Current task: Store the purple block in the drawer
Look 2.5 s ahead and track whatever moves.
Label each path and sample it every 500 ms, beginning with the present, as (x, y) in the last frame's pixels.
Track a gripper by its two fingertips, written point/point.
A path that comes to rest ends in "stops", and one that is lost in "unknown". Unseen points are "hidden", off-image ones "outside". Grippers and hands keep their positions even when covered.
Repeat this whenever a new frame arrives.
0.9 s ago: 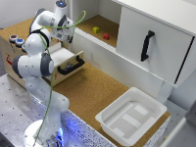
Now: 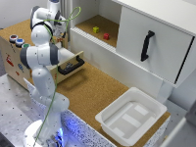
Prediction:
gripper: (58, 34)/(48, 30) (56, 34)/(46, 31) (55, 34)/(45, 32) (54, 34)/(45, 32) (52, 33)/(49, 32) (55, 32)/(51, 32)

